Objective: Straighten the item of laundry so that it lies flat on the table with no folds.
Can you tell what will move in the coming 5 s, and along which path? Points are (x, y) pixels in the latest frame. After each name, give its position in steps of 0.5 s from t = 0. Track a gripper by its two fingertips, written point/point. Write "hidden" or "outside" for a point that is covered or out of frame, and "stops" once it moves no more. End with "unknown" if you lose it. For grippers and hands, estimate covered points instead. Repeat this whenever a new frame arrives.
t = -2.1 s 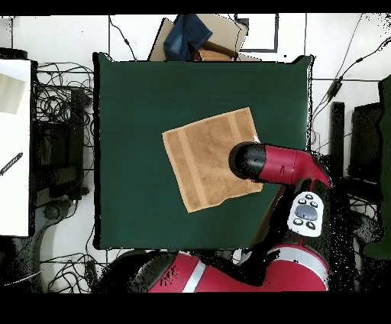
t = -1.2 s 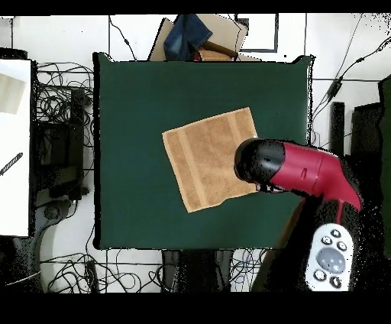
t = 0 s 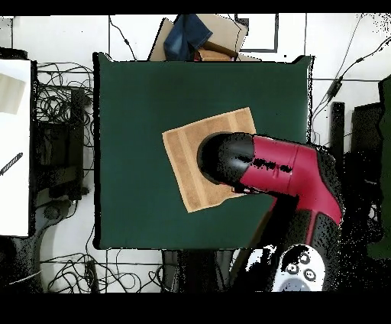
gripper: (256, 169)/(257, 184) (251, 171)/(252, 185) (248, 169)/(250, 182) (245, 169)/(247, 181) (241, 168)/(243, 180) (239, 166)/(241, 177) (238, 167)/(240, 178) (236, 170)/(239, 181) (235, 172)/(237, 183) (233, 174)/(236, 184) (239, 172)/(241, 183)

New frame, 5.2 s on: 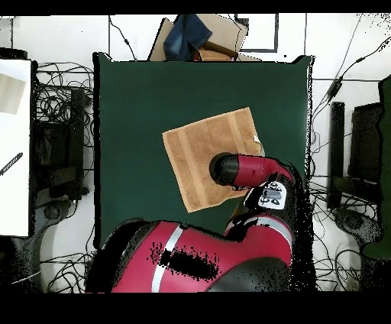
gripper: (242, 173)/(244, 183) (243, 171)/(245, 181) (241, 169)/(244, 180) (241, 168)/(244, 178) (244, 168)/(246, 179) (251, 171)/(252, 182) (251, 173)/(253, 183) (251, 175)/(252, 186) (252, 175)/(254, 185) (254, 175)/(256, 186) (256, 176)/(257, 186)

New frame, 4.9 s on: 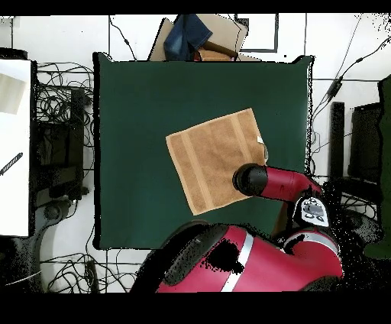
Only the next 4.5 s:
gripper: (256, 176)/(257, 186) (257, 176)/(258, 187) (257, 176)/(258, 186) (258, 174)/(260, 184) (249, 170)/(251, 180) (240, 166)/(242, 177) (235, 164)/(237, 175) (228, 162)/(231, 172) stops

